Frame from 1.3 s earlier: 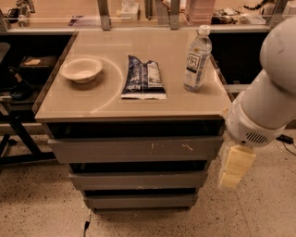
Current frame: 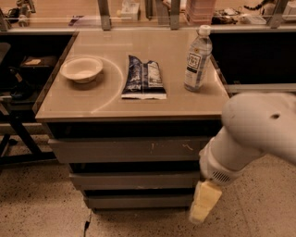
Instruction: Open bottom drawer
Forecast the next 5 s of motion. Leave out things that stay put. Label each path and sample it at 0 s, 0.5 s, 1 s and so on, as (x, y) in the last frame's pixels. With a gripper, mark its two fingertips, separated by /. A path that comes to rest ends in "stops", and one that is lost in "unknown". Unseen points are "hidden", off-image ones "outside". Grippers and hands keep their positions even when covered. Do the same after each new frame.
white gripper with yellow fingers: (200, 153)/(195, 221) (184, 184)/(175, 235) (178, 192)/(169, 235) (174, 196)/(165, 235) (168, 200)/(158, 235) (165, 204)/(153, 235) (163, 204)/(151, 235) (161, 205)/(149, 235) (160, 202)/(147, 235) (161, 198)/(147, 234) (163, 195)/(149, 229)

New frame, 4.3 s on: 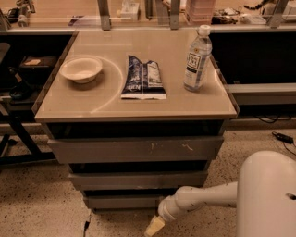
gray drawer: (140, 200) (140, 200) (140, 200) (140, 200) (140, 200) (140, 201) (140, 202) (140, 203) (140, 205) (140, 208) (140, 212)
white gripper with yellow fingers: (160, 199)/(147, 235) (162, 196)/(148, 231) (164, 193)/(150, 226) (165, 192)/(151, 225) (166, 193)/(151, 224) (162, 198)/(153, 216) (160, 203)/(157, 209) (160, 204)/(157, 210) (160, 205)/(157, 211) (162, 211)/(159, 218) (164, 217)/(161, 225)

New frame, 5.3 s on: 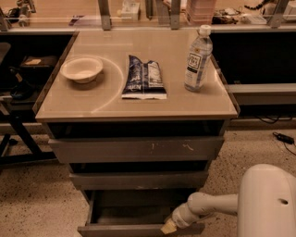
white gripper with yellow fingers: (165, 220)/(162, 230) (165, 220)/(162, 230) (165, 222)/(162, 232) (165, 227)/(163, 235) (166, 228)/(163, 235) (167, 229)/(164, 235) (167, 229)/(164, 235) (168, 230)/(165, 235) (170, 232)/(166, 235) (172, 233)/(167, 235) outside

